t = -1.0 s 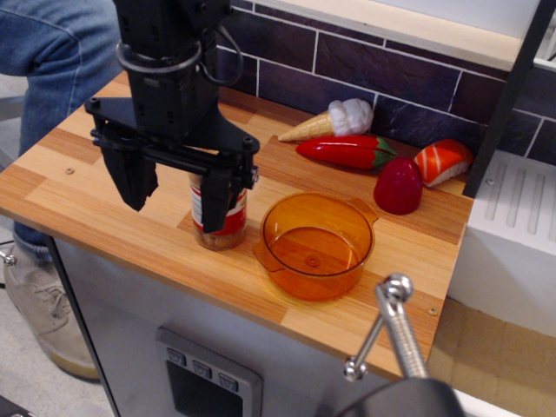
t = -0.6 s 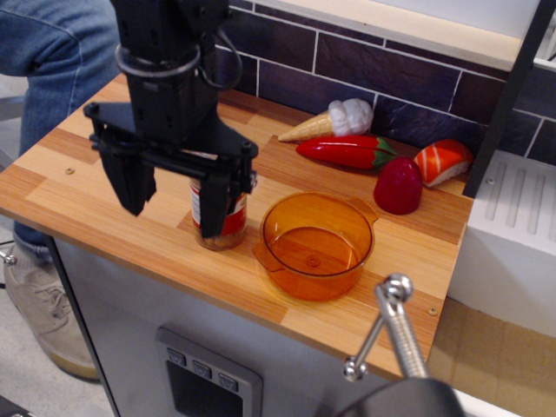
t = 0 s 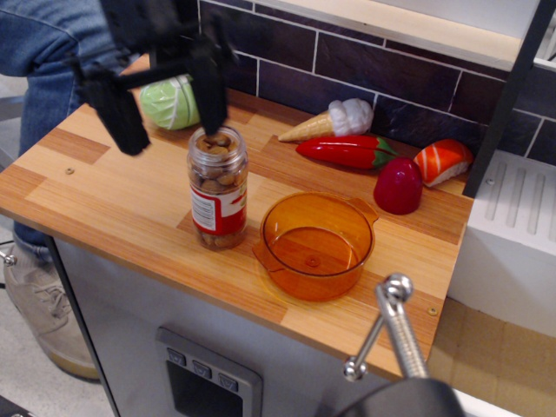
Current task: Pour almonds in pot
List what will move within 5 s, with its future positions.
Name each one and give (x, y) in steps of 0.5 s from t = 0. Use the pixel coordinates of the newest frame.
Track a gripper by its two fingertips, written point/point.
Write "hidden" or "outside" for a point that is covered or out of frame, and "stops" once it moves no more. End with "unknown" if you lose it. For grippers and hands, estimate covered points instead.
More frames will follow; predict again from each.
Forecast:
clear jar with red label: (218, 189) (218, 189) (218, 189) (218, 189) (226, 195) (237, 187) (254, 116) (292, 100) (312, 131) (319, 143) (320, 142)
almonds: (218, 193) (218, 193) (218, 193) (218, 193) (226, 199) (237, 190) (254, 117) (295, 101) (316, 139) (321, 156) (321, 160)
black robot gripper: (134, 153)/(213, 130) (107, 137)/(172, 101) (112, 157)/(166, 123) (165, 175)/(216, 139) (193, 219)/(249, 184) (205, 213)/(259, 180) (224, 143)/(271, 114) (262, 122)/(309, 95) (279, 144)/(336, 119) (283, 147)/(345, 123) (281, 139)/(346, 116)

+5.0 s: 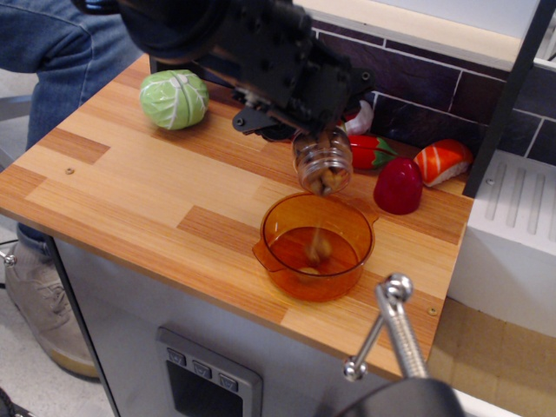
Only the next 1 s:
almonds: (321, 160) (318, 224) (315, 263)

